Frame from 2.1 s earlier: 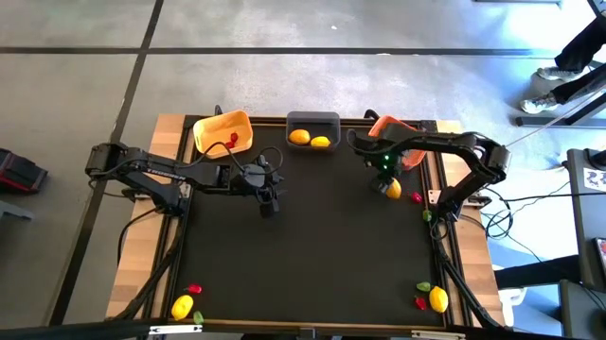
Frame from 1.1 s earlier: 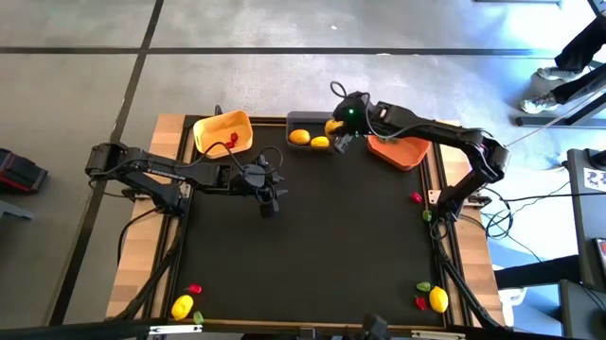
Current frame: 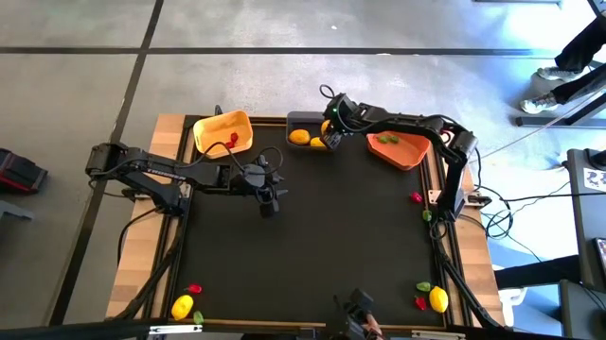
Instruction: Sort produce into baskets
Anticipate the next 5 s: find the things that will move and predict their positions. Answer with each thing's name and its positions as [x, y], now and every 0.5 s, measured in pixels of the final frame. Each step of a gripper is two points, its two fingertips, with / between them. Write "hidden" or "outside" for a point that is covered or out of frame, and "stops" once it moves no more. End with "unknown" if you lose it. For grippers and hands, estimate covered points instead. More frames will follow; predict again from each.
left gripper: [285, 178]/[288, 191] [284, 181]/[287, 195] [272, 206]/[273, 218] [258, 238]/[254, 250] [225, 276]/[216, 283] [214, 281]/[203, 289] [203, 286]/[189, 294] [201, 285]/[187, 294] stops
right gripper: [331, 121]/[325, 135] [331, 117]/[324, 139] [331, 154]/[330, 177] [337, 186]/[339, 208] [341, 191]/[344, 212] stops

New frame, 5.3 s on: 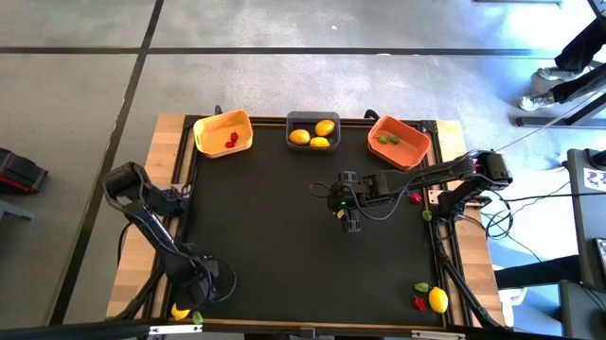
left gripper: [196, 285]/[191, 292] [214, 250]/[211, 257] [232, 214]/[231, 221] [244, 172]/[245, 180] [241, 136]/[244, 143] [236, 129]/[240, 135] [238, 129]/[244, 138] [237, 128]/[246, 140] [243, 133]/[249, 146] [249, 142]/[252, 156] [251, 151]/[252, 165]
right gripper: [340, 191]/[343, 212] [340, 190]/[343, 211] [341, 189]/[343, 210] [341, 186]/[342, 208] [341, 181]/[341, 202] [342, 177]/[340, 197] [342, 177]/[340, 197] [341, 177]/[339, 197] [356, 176]/[353, 196] [375, 178]/[373, 197] [390, 182]/[388, 201]

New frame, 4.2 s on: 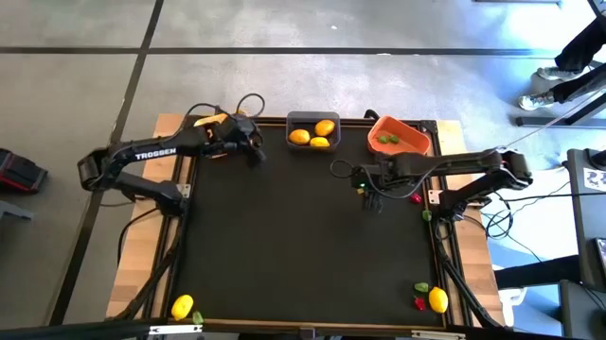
small red pepper: [416, 197] [416, 197] [416, 197] [416, 197] [416, 197] hidden hidden hidden hidden [332, 165] [325, 168]
left gripper: [247, 137]/[251, 150] [249, 145]/[252, 159] [252, 154]/[253, 168] [252, 154]/[253, 168] [252, 154]/[253, 168] [253, 154]/[254, 168] [254, 154]/[255, 168] [255, 154]/[256, 168] [272, 152]/[273, 169] [292, 150]/[293, 169] [307, 159]/[307, 183]
right gripper: [365, 176]/[364, 195] [381, 180]/[379, 199] [397, 184]/[394, 202] [409, 187]/[406, 204] [415, 190]/[413, 205] [408, 186]/[405, 199] [397, 181]/[394, 191] [386, 175]/[384, 184] [359, 168]/[359, 177] [329, 161]/[331, 171] [323, 165]/[323, 175]

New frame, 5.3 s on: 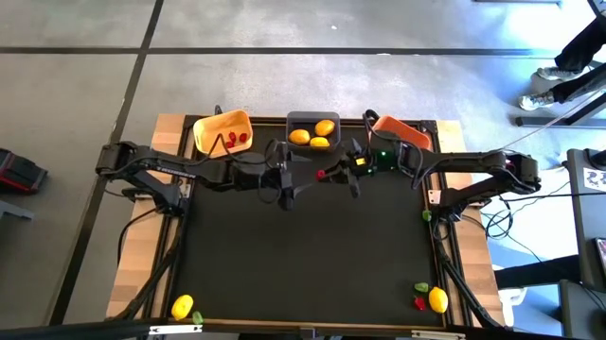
small red pepper: [321, 175] [317, 178] [315, 180] [314, 183] [304, 176] [288, 161] [254, 133] hidden hidden hidden hidden
left gripper: [312, 161]/[313, 184] [315, 169]/[315, 190] [316, 174]/[316, 189] [316, 177]/[315, 188] [306, 170]/[306, 180] [290, 157]/[292, 166] [253, 129]/[257, 138] [236, 127]/[241, 135] [236, 132]/[243, 142] [237, 134]/[245, 146] [240, 137]/[247, 151]
right gripper: [319, 171]/[320, 180] [316, 174]/[317, 184] [315, 176]/[316, 185] [315, 175]/[317, 187] [330, 174]/[329, 187] [354, 172]/[349, 184] [352, 172]/[348, 190] stops

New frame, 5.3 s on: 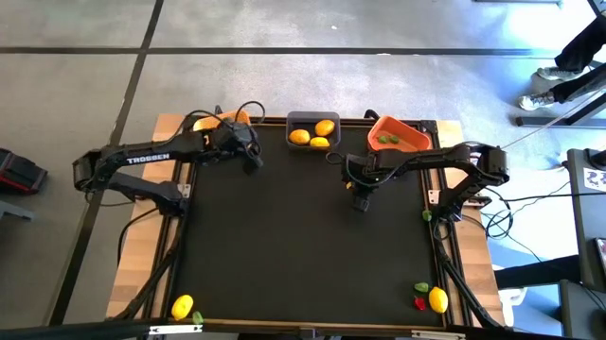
right gripper: [355, 175]/[351, 194] [378, 178]/[375, 196] [396, 185]/[393, 202] [412, 193]/[407, 209] [419, 200]/[414, 215] [426, 206]/[420, 221] [427, 209]/[423, 221] [424, 209]/[420, 219] [417, 205]/[414, 214] [406, 195]/[404, 204] [388, 172]/[386, 181]

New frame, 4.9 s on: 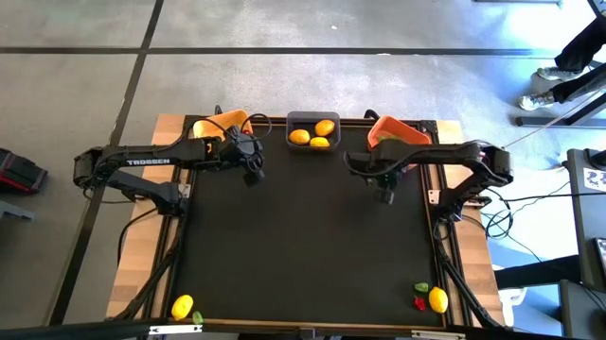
left gripper: [248, 155]/[250, 168] [248, 155]/[250, 168] [248, 155]/[250, 168] [248, 155]/[250, 168] [248, 155]/[250, 168] [248, 155]/[250, 168] [249, 155]/[251, 168] [256, 158]/[258, 172] [266, 165]/[269, 178] stops
right gripper: [388, 177]/[386, 185] [388, 154]/[385, 162] [390, 150]/[386, 160] [391, 146]/[386, 158] [393, 143]/[386, 156] [384, 163]/[379, 178] [377, 187]/[376, 203] [383, 225]/[390, 239] [404, 267]/[416, 276] [420, 288]/[436, 296] [425, 294]/[444, 301]

